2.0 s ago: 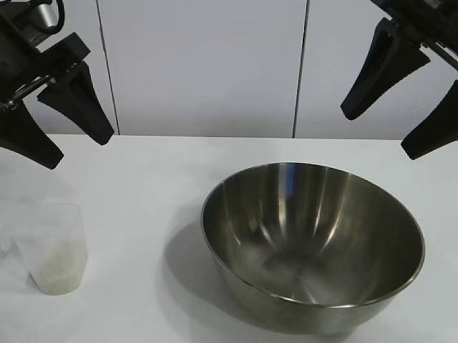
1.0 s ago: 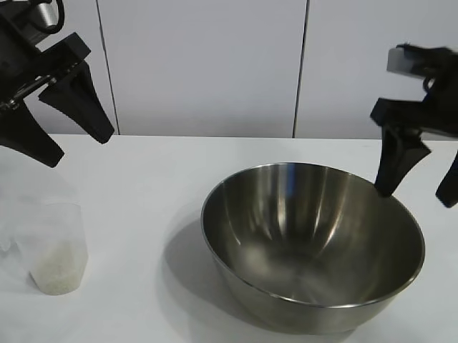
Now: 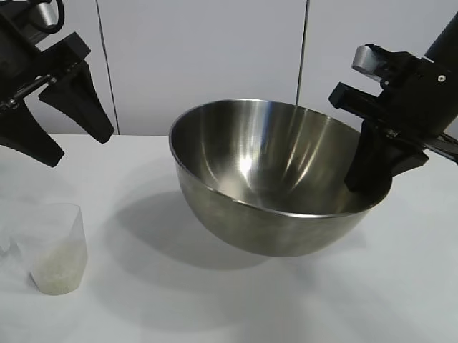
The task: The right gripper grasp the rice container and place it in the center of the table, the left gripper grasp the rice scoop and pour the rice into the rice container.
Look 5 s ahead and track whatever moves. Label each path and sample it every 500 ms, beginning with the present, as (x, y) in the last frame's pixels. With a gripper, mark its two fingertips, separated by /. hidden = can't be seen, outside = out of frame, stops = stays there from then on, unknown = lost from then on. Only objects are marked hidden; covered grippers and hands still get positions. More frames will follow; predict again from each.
stainless steel bowl: (279, 177) (200, 220) (190, 233) stops
right gripper: (351, 186)/(365, 187) (285, 225)/(297, 223) (260, 227)/(285, 237) (269, 164)/(302, 174) (381, 60)/(415, 63) outside outside outside outside outside outside

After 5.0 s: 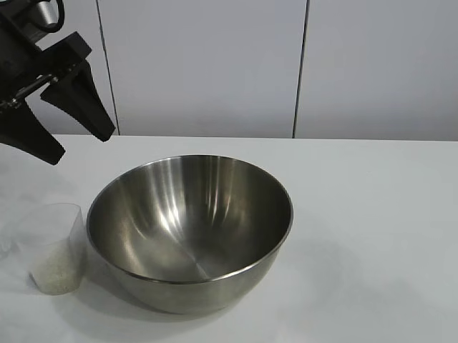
clear plastic rice scoop: (50, 248) (50, 248) (50, 248) (50, 248) (50, 248) (50, 248) (50, 248) (50, 248) (52, 247) (40, 249) (34, 252)
left gripper: (59, 159)/(109, 136) (58, 137)/(108, 117) (33, 50)/(84, 39) outside outside outside outside (12, 273)/(0, 270) (22, 253)/(14, 247) (15, 263)/(10, 237) (13, 264)/(4, 236)

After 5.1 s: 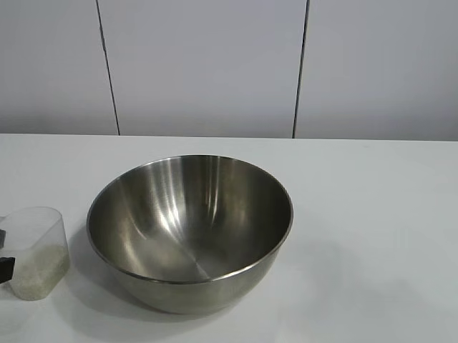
clear plastic rice scoop: (33, 252) (24, 142) (54, 70) (130, 109) (142, 113) hidden hidden hidden (94, 47) (35, 53) (25, 125)
left gripper: (13, 264)/(4, 236) outside (11, 89)/(33, 30) (122, 68)/(132, 55) (147, 75)/(162, 67) (158, 58)/(172, 43) (156, 46)/(171, 29) (146, 27)/(160, 12) (92, 22)/(88, 6) (37, 31)/(16, 10) outside

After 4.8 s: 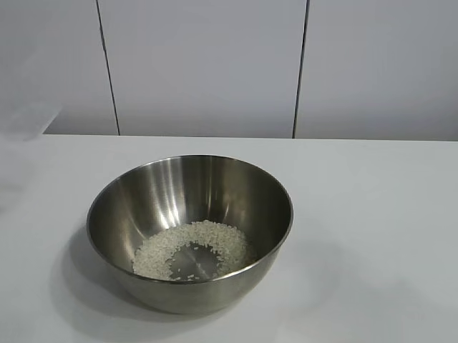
clear plastic rice scoop: (23, 101) (30, 176) (34, 229) stops
left gripper: outside (10, 193)/(1, 168) (18, 240)/(6, 216) (13, 245)/(9, 221) (6, 253)/(4, 232) outside outside outside outside outside outside

